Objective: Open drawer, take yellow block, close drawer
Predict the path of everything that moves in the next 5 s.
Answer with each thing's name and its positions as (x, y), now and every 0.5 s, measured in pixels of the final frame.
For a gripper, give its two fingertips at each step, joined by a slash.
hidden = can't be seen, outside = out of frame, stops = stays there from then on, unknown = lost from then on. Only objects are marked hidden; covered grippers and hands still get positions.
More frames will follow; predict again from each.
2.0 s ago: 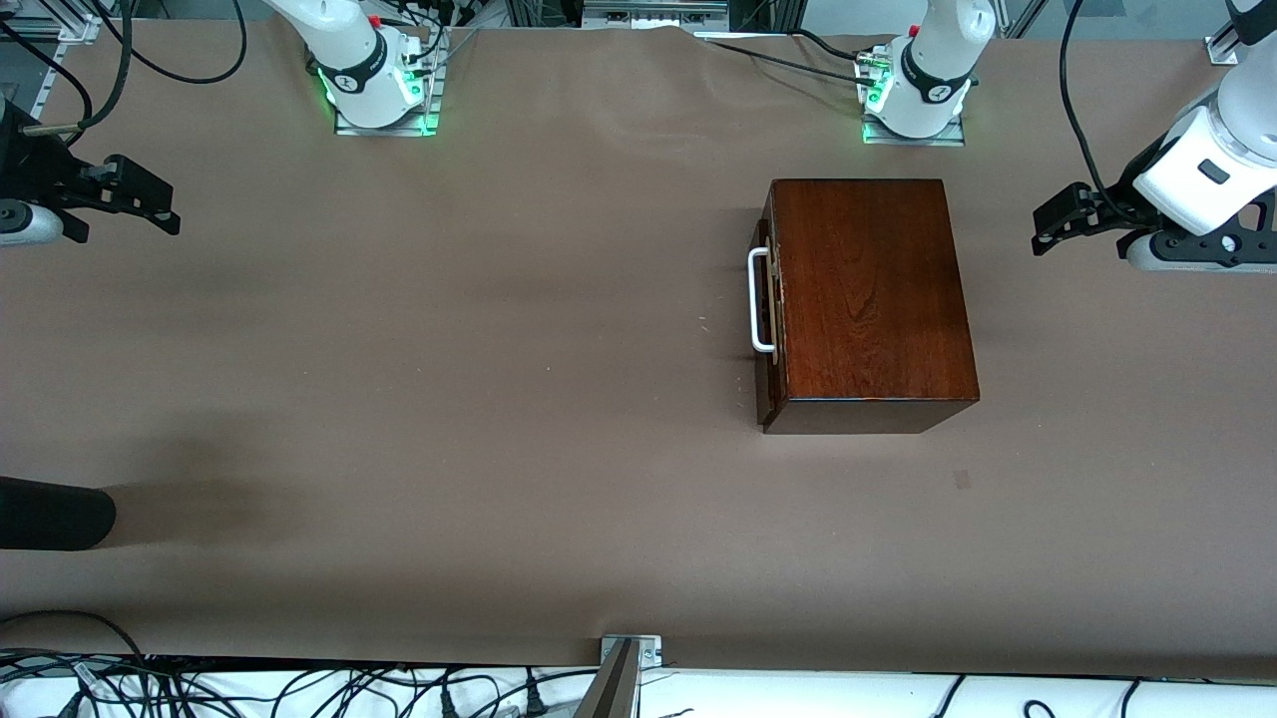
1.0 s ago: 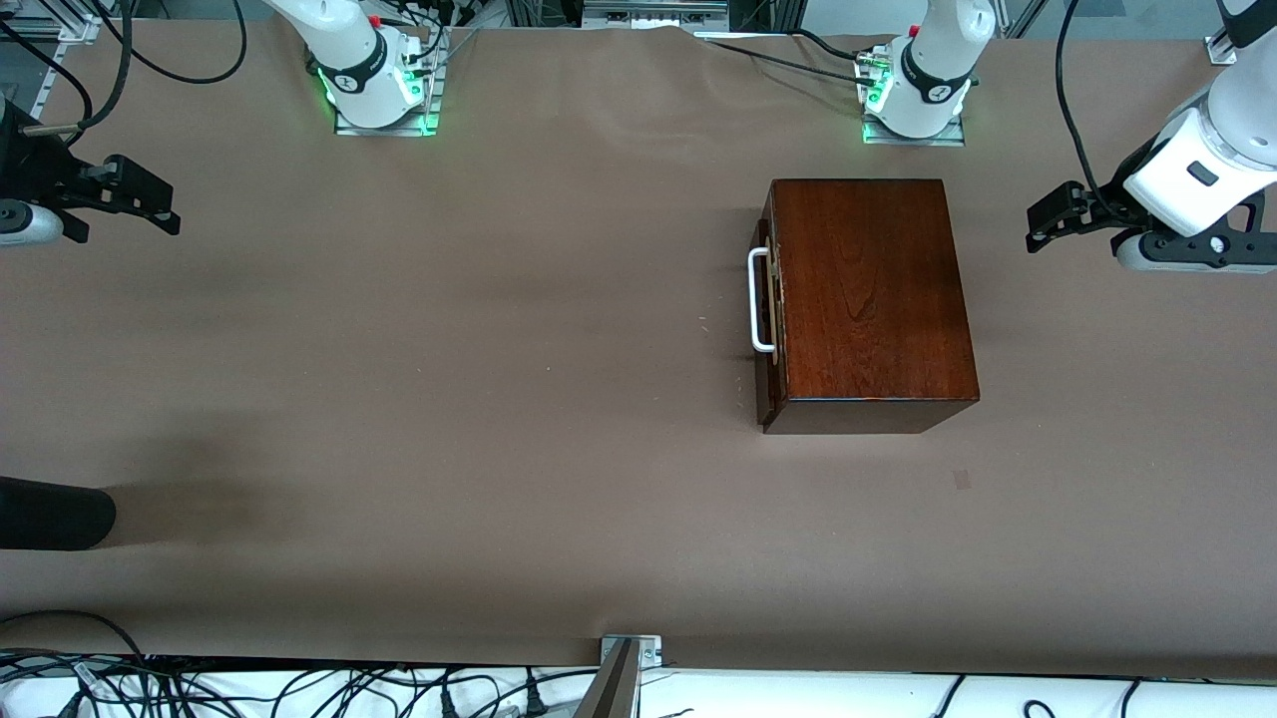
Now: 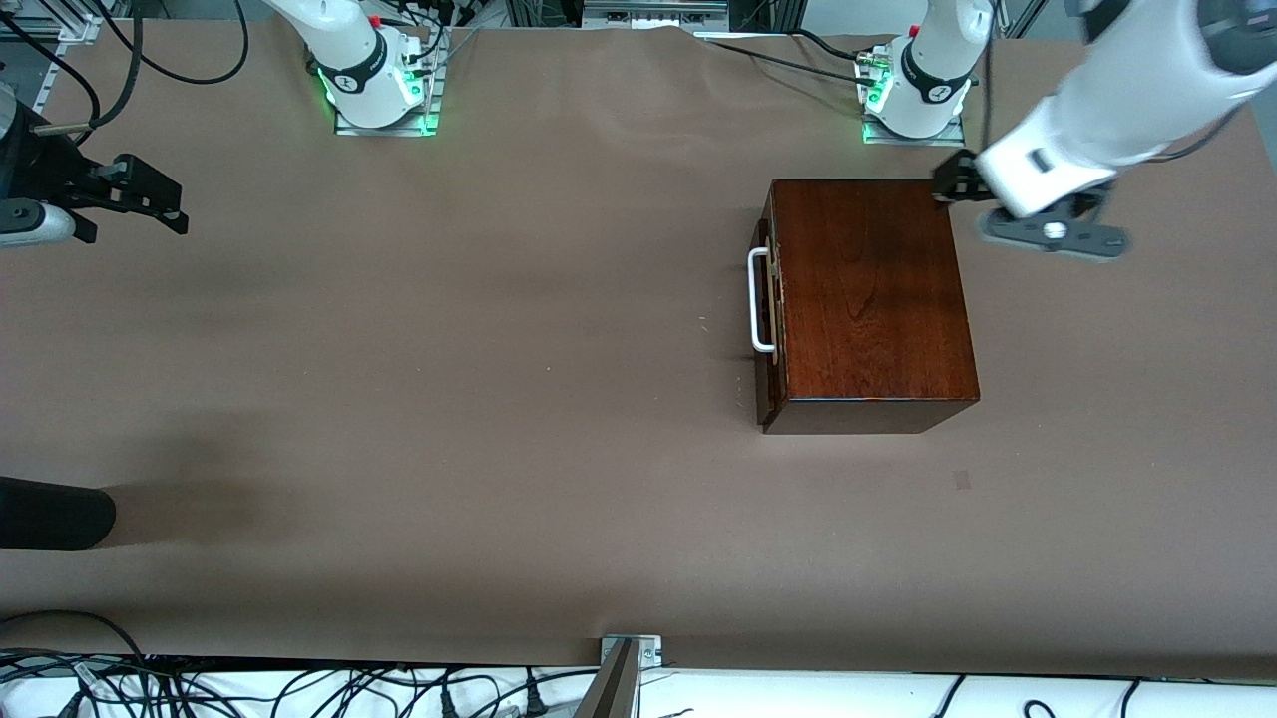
wooden drawer with white handle: (852, 303) (852, 303) (852, 303) (852, 303) (852, 303) (850, 303) (838, 303) (816, 303) (787, 303) (772, 303) (772, 303)
robot's left gripper: (946, 202)/(1023, 216) (801, 231)/(871, 244) (722, 257)/(785, 266) (712, 283)/(770, 289) (704, 285)/(760, 289) (703, 285)/(758, 289) (694, 287)/(749, 292) (661, 289)/(714, 295) (641, 291)/(695, 294) (621, 291)/(675, 295) (642, 269)/(703, 270)

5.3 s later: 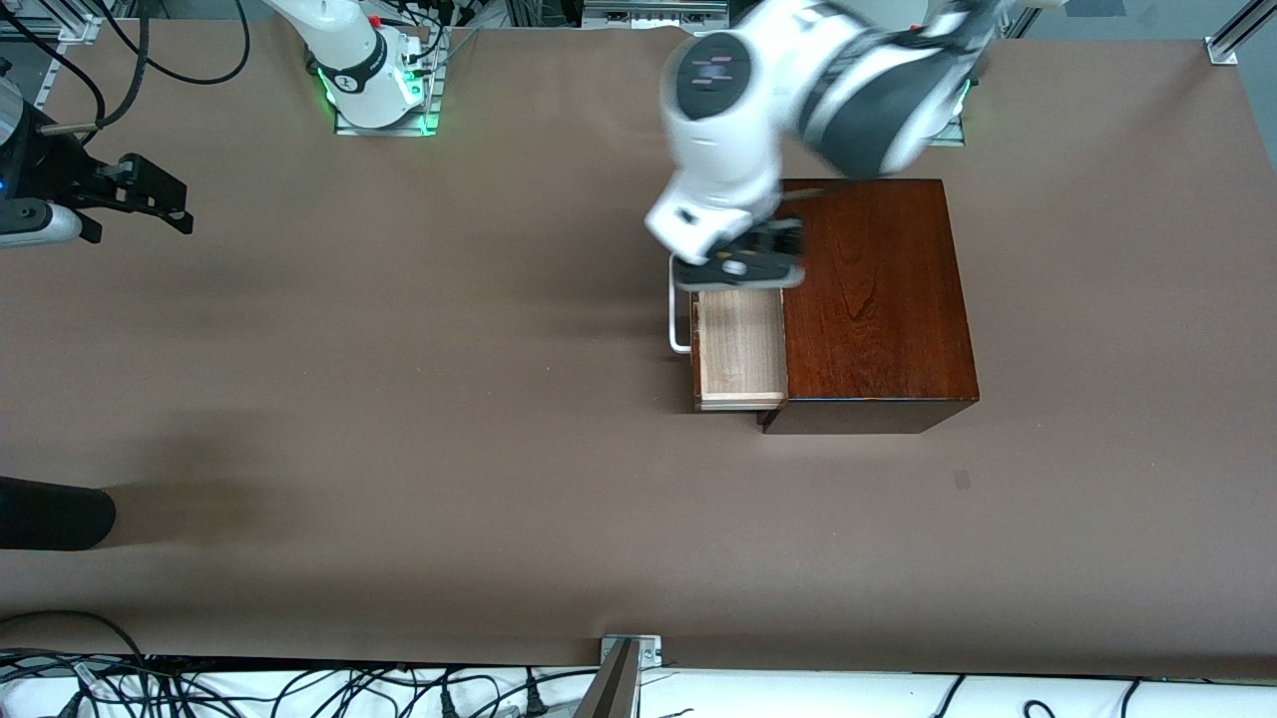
yellow block: hidden (722, 267) (722, 267) (722, 267) (722, 267) (722, 267) (722, 267) (722, 267) (722, 267) (722, 258) (673, 262)
robot's left gripper: (711, 264)/(779, 260) (894, 289)/(974, 292) (1043, 274)/(1129, 275) (1049, 259)/(1132, 259) (1047, 260)/(1131, 260) (1047, 260)/(1130, 260) (1046, 259)/(1130, 259) (1045, 259)/(1129, 259) (1042, 257)/(1126, 258) stops
robot's right gripper: (102, 236)/(187, 228) (129, 239)/(214, 227) (225, 261)/(301, 242) (431, 222)/(489, 174) (641, 190)/(667, 132) (715, 241)/(721, 187) (722, 266)/(720, 215) (720, 286)/(716, 237) (720, 288)/(716, 249) (724, 286)/(722, 258) (688, 259)/(694, 226)

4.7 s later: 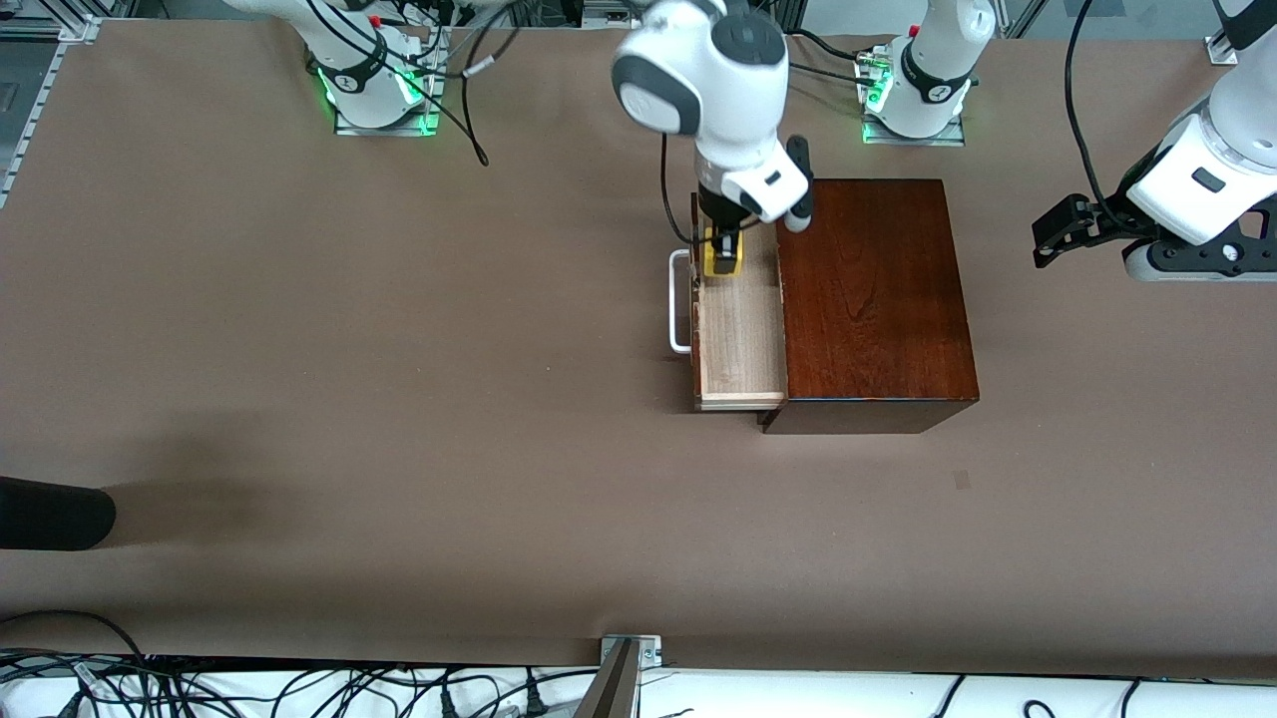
wooden drawer with white handle: (772, 303) (772, 303) (772, 303) (772, 303) (772, 303) (772, 303) (799, 303) (828, 303) (852, 303) stops
yellow block: (722, 253) (628, 270) (420, 318) (381, 328) (354, 334) (345, 341) (355, 343) stops
robot's left gripper: (1042, 256)/(1126, 256) (1015, 238)/(1099, 242) (889, 190)/(966, 215) (733, 197)/(777, 252) (659, 265)/(675, 320) (647, 272)/(647, 322) (684, 265)/(683, 317) (736, 270)/(740, 323) (746, 273)/(749, 326) (683, 264)/(700, 316) (804, 289)/(857, 337)
robot's right gripper: (722, 273)/(722, 243) (619, 282)/(634, 246) (394, 335)/(429, 303) (262, 311)/(300, 295) (291, 331)/(325, 321) (329, 342)/(359, 337) (345, 348)/(374, 344) (345, 350)/(375, 346) (289, 347)/(346, 339) (180, 307)/(257, 296) (142, 276)/(224, 264)

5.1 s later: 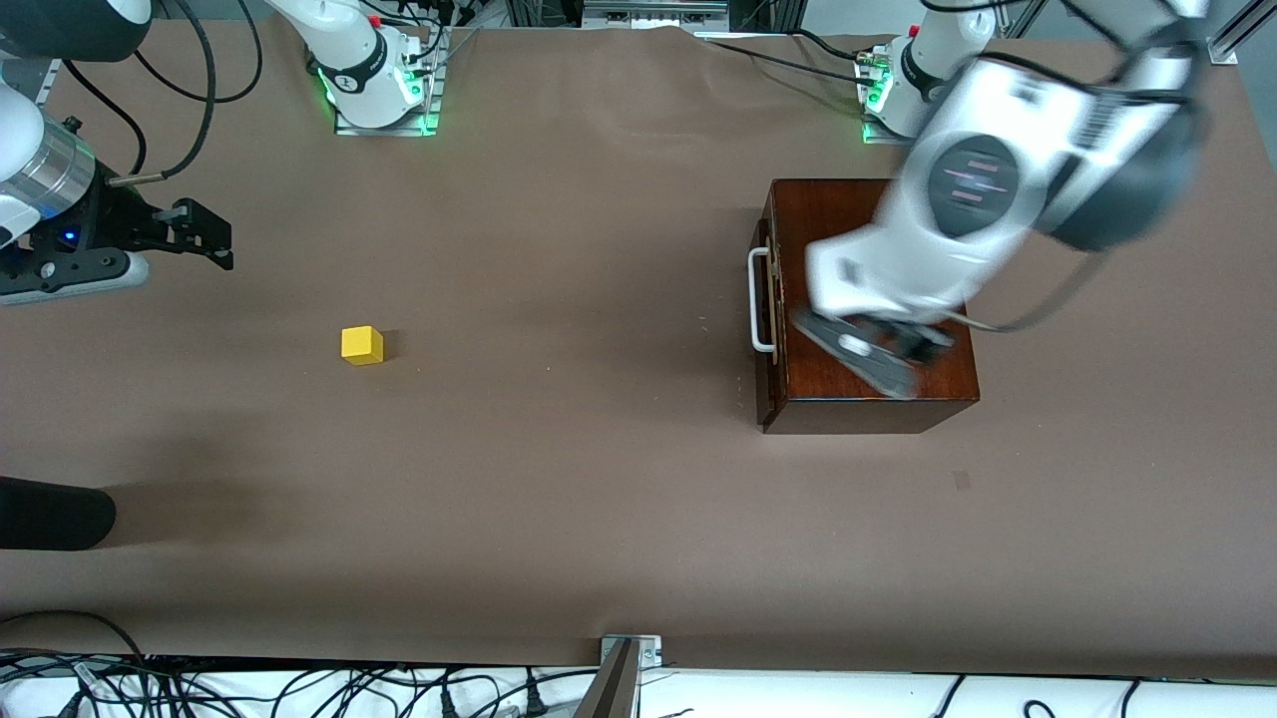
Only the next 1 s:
robot's left gripper: (838, 306)/(897, 350) (1032, 351)/(1114, 362) (1065, 284)/(1147, 286)

